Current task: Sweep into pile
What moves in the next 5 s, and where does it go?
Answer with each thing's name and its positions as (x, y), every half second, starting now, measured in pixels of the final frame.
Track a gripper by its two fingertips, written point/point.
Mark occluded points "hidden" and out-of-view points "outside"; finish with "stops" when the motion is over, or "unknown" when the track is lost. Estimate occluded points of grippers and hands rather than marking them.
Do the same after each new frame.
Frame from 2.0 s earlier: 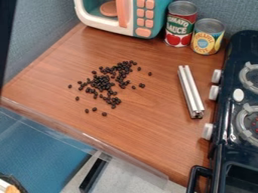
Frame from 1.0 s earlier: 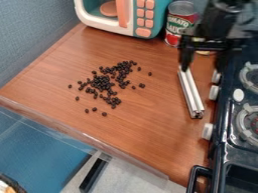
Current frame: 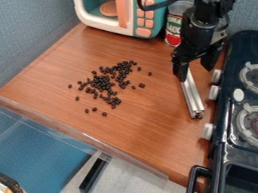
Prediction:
silver aluminum bar: (191, 92) (191, 92) (191, 92) (187, 89) (176, 74) (158, 45) (155, 50) (152, 56) (148, 62) (140, 68) (125, 75)
dark beans: (109, 83) (109, 83) (109, 83) (109, 83) (109, 83) (109, 83) (109, 83) (109, 83) (109, 83) (107, 84) (104, 86)
black robot gripper: (183, 82)/(209, 71) (183, 91)/(212, 82) (180, 99)/(205, 92) (179, 97)/(193, 92) (171, 84)/(182, 78) (155, 54)/(163, 48) (152, 59)/(160, 53) (150, 65)/(158, 58) (145, 71)/(154, 64) (137, 77)/(146, 71) (122, 84)/(131, 78)

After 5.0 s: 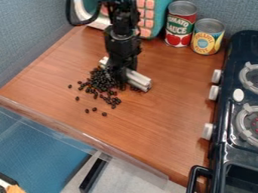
silver aluminum bar: (125, 75) (115, 83) (111, 83) (140, 74) (146, 78) (141, 86) (136, 95) (137, 87) (142, 69) (143, 54) (126, 53)
dark beans: (104, 86) (97, 93) (95, 94) stops
black robot gripper: (122, 84)/(131, 78) (111, 92)/(121, 85) (108, 92)/(118, 85) (138, 84)/(147, 77) (143, 88)/(154, 82) (136, 95)/(149, 92) (129, 103)/(144, 101) (130, 95)/(145, 94) (135, 78)/(150, 75) (137, 63)/(150, 59) (123, 61)/(130, 56)

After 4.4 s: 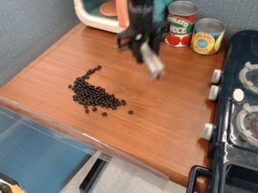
silver aluminum bar: (147, 55) (129, 53) (112, 51) (97, 52) (92, 63) (88, 73) (89, 80) (100, 80) (128, 77) (156, 73) (158, 89)
black robot gripper: (140, 63)/(154, 60) (125, 61)/(134, 56) (111, 60)/(115, 53) (99, 60)/(99, 52) (94, 72)/(94, 64) (90, 83)/(90, 74) (92, 89)/(91, 81) (102, 90)/(102, 82) (125, 84)/(132, 79) (149, 79)/(162, 76) (149, 94)/(165, 97)

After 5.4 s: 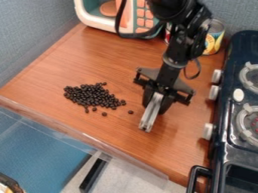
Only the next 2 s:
silver aluminum bar: (155, 104) (150, 104) (126, 96) (105, 90) (110, 91)
dark beans: (92, 97) (91, 97) (89, 96) (82, 96) (80, 95)
black robot gripper: (146, 108)/(161, 114) (142, 109)/(157, 115) (118, 102)/(132, 106) (98, 95)/(112, 98) (104, 97)/(119, 100)

